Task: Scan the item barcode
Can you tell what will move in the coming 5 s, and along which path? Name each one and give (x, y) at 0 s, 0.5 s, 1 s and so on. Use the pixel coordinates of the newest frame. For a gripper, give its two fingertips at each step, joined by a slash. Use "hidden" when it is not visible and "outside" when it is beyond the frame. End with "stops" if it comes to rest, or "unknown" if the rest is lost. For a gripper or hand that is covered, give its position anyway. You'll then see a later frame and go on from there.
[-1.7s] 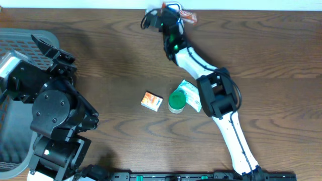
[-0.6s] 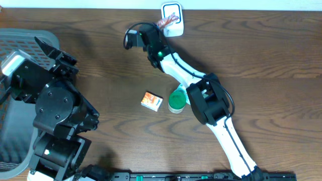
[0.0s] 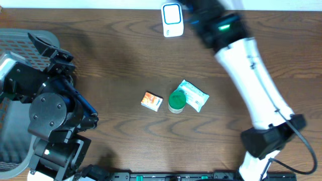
robot's left gripper: (10, 64)/(31, 36) (10, 64)/(31, 36) (9, 64)/(32, 37) (10, 71)/(34, 45) (10, 73)/(35, 47) (9, 75)/(33, 48) (9, 75)/(33, 48) (9, 75)/(33, 48) (10, 76)/(35, 50) stops
robot's right gripper: (218, 7)/(218, 7) outside (299, 73)/outside (218, 59)/(242, 61) (177, 96)/(193, 78) (170, 110)/(182, 93) (174, 105)/(186, 96) (167, 99)/(190, 96) (169, 105)/(189, 93) (174, 113)/(188, 103) (174, 110)/(187, 105)

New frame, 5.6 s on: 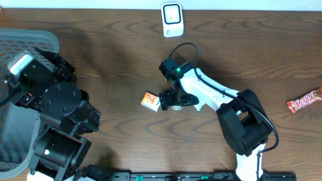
white jar with green lid: (178, 100) (178, 100) (178, 100) (178, 100) (177, 100) (177, 100) (179, 104) (191, 107) (186, 92) (178, 65) (173, 18)
robot's left gripper: (11, 76)/(36, 51) (11, 76)/(36, 51) (11, 77)/(37, 52) (12, 77)/(37, 52) (12, 77)/(38, 52) (17, 73)/(43, 50) stops
robot's right gripper: (165, 109)/(187, 105) (169, 112)/(190, 104) (164, 107)/(185, 97) (169, 108)/(185, 99) (167, 106)/(185, 99) (169, 104)/(183, 101) (169, 109)/(183, 107) (181, 111)/(196, 112) (183, 111)/(198, 112) (166, 61)/(180, 61) (169, 12)/(184, 8)

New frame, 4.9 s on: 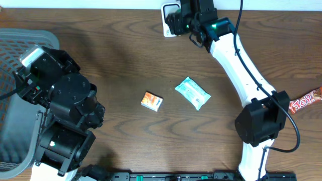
red TOP candy bar: (305, 100) (305, 100) (305, 100) (305, 100) (305, 100) (305, 101) (306, 107) stops
white jar with green lid: (174, 19) (171, 12) hidden hidden (285, 54) (305, 77) (309, 86) (314, 90) stops
robot's right gripper: (168, 17)/(183, 13) (165, 12)/(179, 7) (166, 10)/(180, 6) (207, 22)/(223, 21) (281, 54)/(295, 62) (298, 76)/(308, 87) (315, 78)/outside outside (191, 59)/(211, 53) (179, 82)/(194, 73) (184, 90)/(193, 81)

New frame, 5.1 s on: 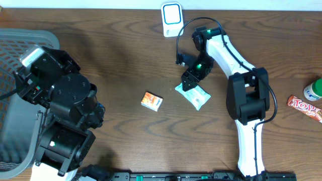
light teal wipes packet: (193, 94) (193, 92) (194, 87) (189, 83) (184, 79) (186, 77) (188, 34) hidden (170, 1) (164, 4) hidden
robot's right gripper: (185, 90)/(194, 81) (188, 88)/(190, 86) (191, 78)/(191, 78) (179, 76)/(179, 76) (184, 68)/(184, 68) (187, 65)/(187, 65) (188, 19)/(188, 19) outside outside (156, 3)/(156, 3) (157, 16)/(157, 16)

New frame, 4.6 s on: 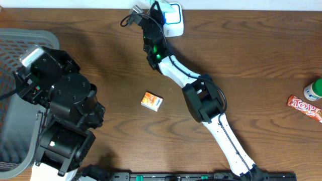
light teal wipes packet: (162, 5) hidden hidden hidden (191, 67) (191, 67) (191, 67) (191, 67) (194, 70) (220, 59) (270, 63)
robot's right gripper: (157, 3)/(157, 3) (157, 21)/(157, 21) (189, 17)/(189, 17) (259, 36)/(260, 35) (207, 60)/(223, 51) (187, 71)/(195, 51) (189, 73)/(195, 53) (189, 73)/(193, 61) (195, 75)/(197, 67) (221, 62)/(226, 56) (270, 61)/(279, 58)

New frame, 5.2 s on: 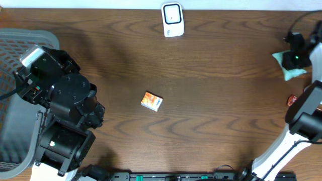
light teal wipes packet: (289, 64) (291, 71) (292, 77) (293, 82) stops
small orange tissue pack: (151, 101) (151, 101) (151, 101) (151, 101) (151, 101) (151, 101) (159, 103) (179, 96) (183, 95) (189, 99) (192, 100)
robot's right gripper: (284, 64)/(291, 63) (283, 68)/(305, 71) (207, 53)/(223, 51) (144, 87)/(167, 88) (143, 90)/(164, 103) (142, 96)/(161, 109) (152, 103)/(163, 107) (176, 98)/(197, 90) (169, 79)/(169, 79) (179, 97)/(179, 97) (190, 105)/(190, 105)

